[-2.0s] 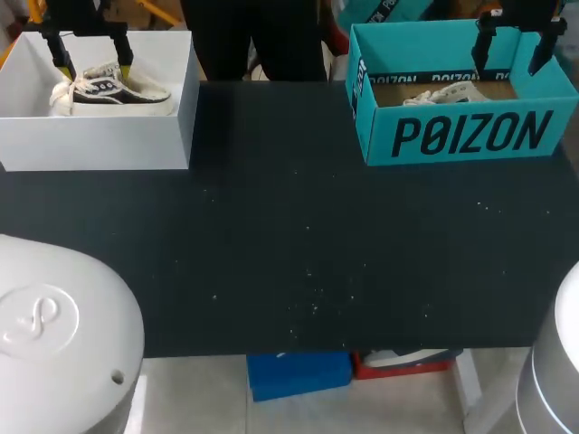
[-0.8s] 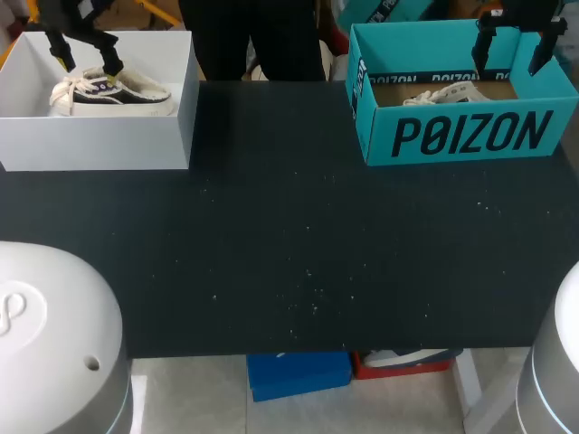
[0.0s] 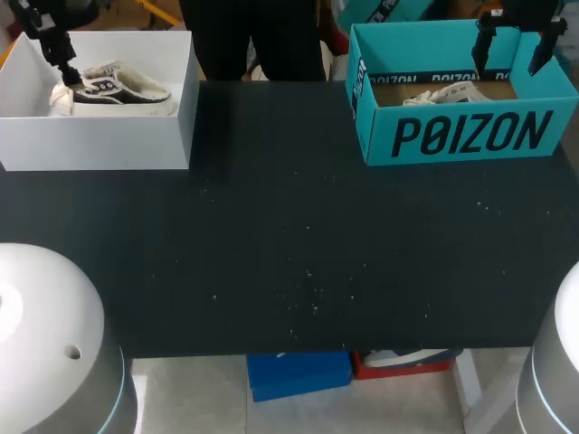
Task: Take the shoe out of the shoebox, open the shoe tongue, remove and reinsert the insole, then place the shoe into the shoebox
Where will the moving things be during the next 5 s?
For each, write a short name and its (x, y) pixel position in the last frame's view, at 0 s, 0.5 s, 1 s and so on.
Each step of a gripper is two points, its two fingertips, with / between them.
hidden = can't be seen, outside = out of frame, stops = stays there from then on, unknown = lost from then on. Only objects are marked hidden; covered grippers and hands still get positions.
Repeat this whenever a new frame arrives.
black and white canvas sneaker: (111, 95) (111, 95) (111, 95) (111, 95) (111, 95) (111, 92) (109, 52) (143, 68) (200, 121) (248, 172) (260, 208)
robot's left gripper: (72, 58)/(81, 89) (84, 58)/(80, 81) (107, 73)/(103, 91) (117, 88)/(114, 98) (118, 99)/(117, 103) (119, 102)/(119, 102) (115, 63)/(115, 63) (148, 12)/(148, 13) (225, 67)/(225, 68) (265, 182)/(265, 182) (278, 215)/(278, 216)

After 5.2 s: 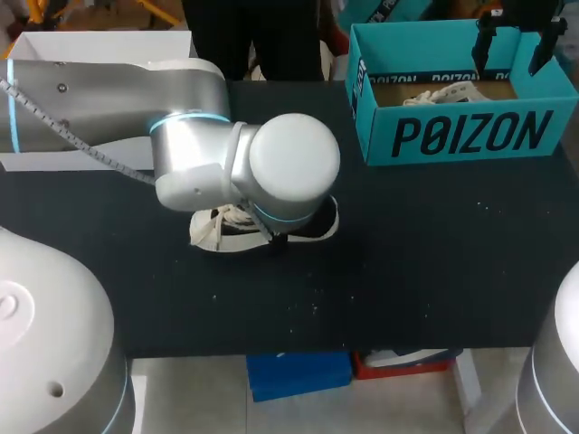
robot's left gripper: (278, 226)/(277, 227) (285, 239)/(283, 244) (301, 200)/(295, 237) (249, 144)/(243, 184) (182, 134)/(174, 174) (176, 136)/(167, 177) stops
robot's right gripper: (481, 75)/(527, 74) (481, 75)/(527, 74) (481, 75)/(527, 74) (481, 75)/(527, 74) (481, 75)/(527, 74) (458, 76)/(502, 73) (366, 148)/(402, 133) (364, 158)/(401, 142) (354, 168)/(388, 147) (329, 206)/(351, 176) (346, 216)/(361, 181)

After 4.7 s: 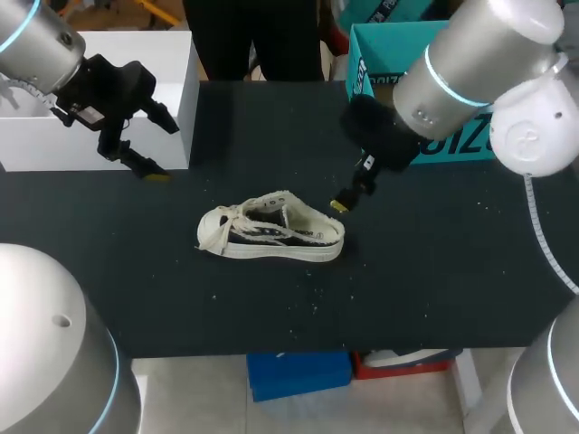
robot's left gripper: (175, 136)/(167, 177) (175, 136)/(167, 177) (175, 136)/(167, 177) (175, 136)/(167, 177) (175, 136)/(167, 177) (175, 136)/(167, 177) (175, 136)/(167, 177) (175, 136)/(167, 177) (175, 136)/(166, 177) (190, 145)/(201, 184) (186, 149)/(209, 182)
robot's right gripper: (335, 207)/(355, 176) (349, 229)/(361, 192) (347, 227)/(355, 191) (348, 241)/(352, 202) (339, 242)/(341, 204) (326, 249)/(328, 212) (319, 254)/(322, 218) (314, 259)/(318, 223) stops

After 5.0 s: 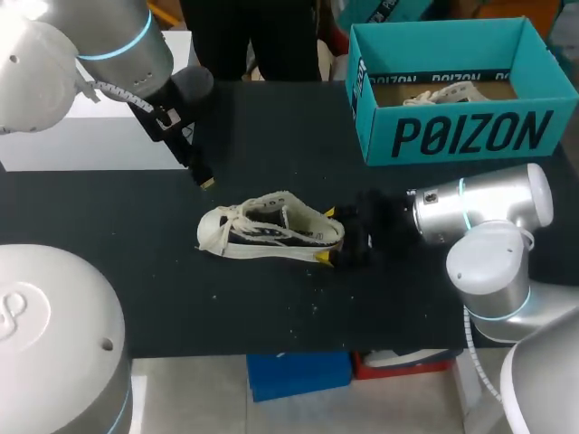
robot's left gripper: (186, 149)/(209, 182) (198, 165)/(237, 192) (229, 178)/(271, 202) (236, 188)/(280, 208) (249, 200)/(293, 220) (250, 210)/(291, 231) (254, 213)/(279, 227) (260, 220)/(269, 225) (274, 216)/(276, 217) (249, 204)/(251, 205) (216, 212)/(218, 213)

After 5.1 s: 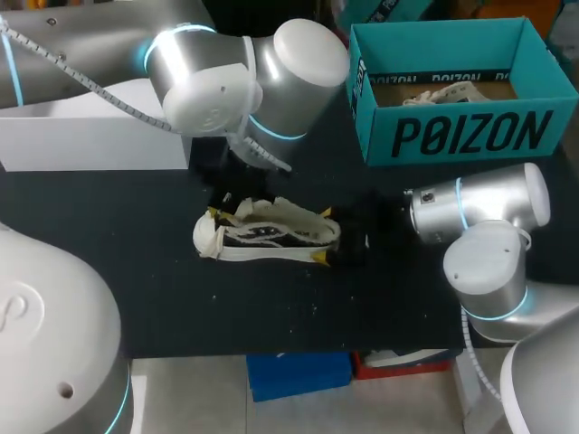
robot's left gripper: (213, 213)/(215, 214) (184, 207)/(214, 217) (167, 215)/(211, 228) (191, 195)/(229, 209) (250, 188)/(255, 192) (257, 191)/(257, 191) (257, 194)/(257, 194) (266, 202)/(266, 202) (273, 214)/(273, 214) (277, 221)/(277, 221) (276, 221)/(276, 221)

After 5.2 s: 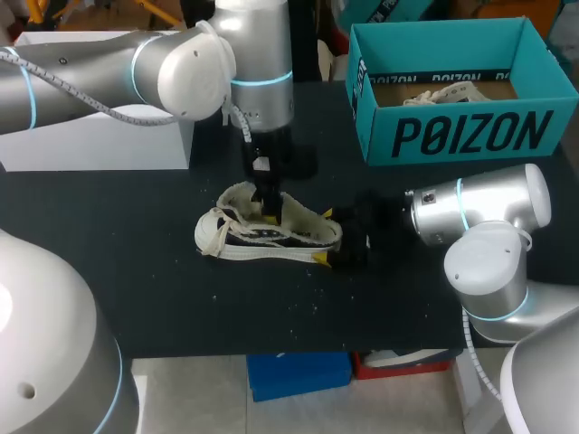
robot's left gripper: (276, 227)/(276, 227) (279, 240)/(279, 240) (281, 252)/(281, 252) (282, 252)/(281, 254) (282, 244)/(278, 255) (277, 241)/(274, 254) (275, 236)/(275, 249) (272, 236)/(272, 241) (273, 237)/(273, 240) (270, 224)/(269, 226) (276, 232)/(276, 234)

